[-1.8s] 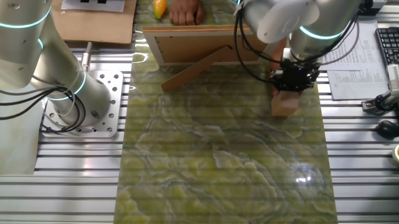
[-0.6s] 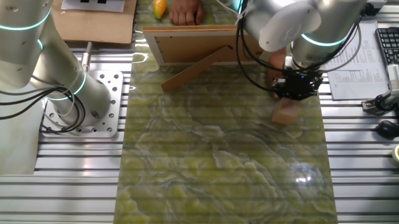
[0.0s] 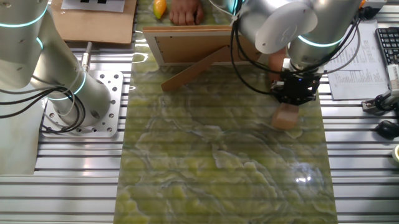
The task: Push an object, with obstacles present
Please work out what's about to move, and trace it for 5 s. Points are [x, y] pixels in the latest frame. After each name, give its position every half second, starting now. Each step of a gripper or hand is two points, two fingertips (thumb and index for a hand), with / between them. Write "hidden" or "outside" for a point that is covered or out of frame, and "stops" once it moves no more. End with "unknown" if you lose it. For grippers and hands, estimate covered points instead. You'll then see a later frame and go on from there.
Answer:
wooden block: [286, 116] [286, 118] [286, 118] [286, 118] [286, 118] [286, 119] [286, 121] [287, 123] [288, 126] [287, 129] [285, 132]
gripper: [287, 108]/[287, 108] [286, 110]/[286, 110] [286, 111]/[286, 111] [288, 110]/[288, 110] [287, 109]/[287, 109] [287, 109]/[287, 109] [292, 115]/[292, 115] [295, 117]/[295, 117] [294, 120]/[294, 120] [294, 123]/[294, 123] [293, 127]/[293, 127]

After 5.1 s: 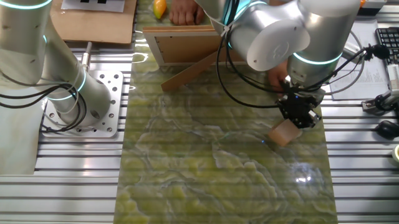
wooden block: [285, 133] [281, 135] [279, 137] [277, 138] [276, 138] [275, 138] [272, 138] [271, 138] [269, 138] stops
human hand on the right: [277, 91]/[286, 96] [279, 93]/[287, 97] [279, 94]/[287, 98] [279, 94]/[287, 98] [280, 94]/[287, 98] [280, 95]/[287, 99] [282, 100]/[289, 105] [279, 113]/[286, 116] [281, 113]/[290, 114] [272, 57]/[281, 62] [270, 47]/[279, 52]
gripper: [293, 128]/[293, 128] [292, 134]/[292, 134] [291, 137]/[291, 137] [290, 139]/[290, 139] [289, 140]/[289, 140] [289, 140]/[289, 140] [286, 144]/[286, 144] [285, 145]/[285, 145] stops

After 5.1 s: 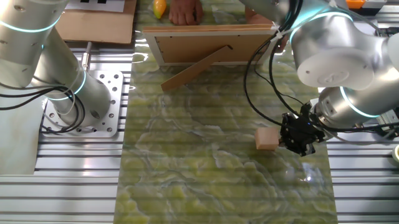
wooden block: [267, 138] [266, 138] [265, 138] [264, 138] [262, 136] [260, 134] [257, 134] [253, 134] [250, 134] stops
human hand on the left: [198, 23]/[191, 25] [222, 63]/[213, 70] [246, 103]/[236, 115] [266, 135]/[254, 151] [262, 133]/[253, 151] [258, 130]/[251, 151] [255, 129]/[247, 150] [253, 128]/[243, 147] [251, 127]/[239, 145] [233, 74]/[224, 86] [216, 22]/[209, 26]
gripper: [281, 145]/[281, 145] [282, 145]/[282, 145] [280, 144]/[280, 144] [276, 143]/[276, 143] [273, 138]/[273, 138] [270, 136]/[270, 136] [265, 137]/[265, 137] [261, 137]/[261, 137] [265, 135]/[265, 135] [280, 126]/[280, 126] [281, 108]/[281, 108]

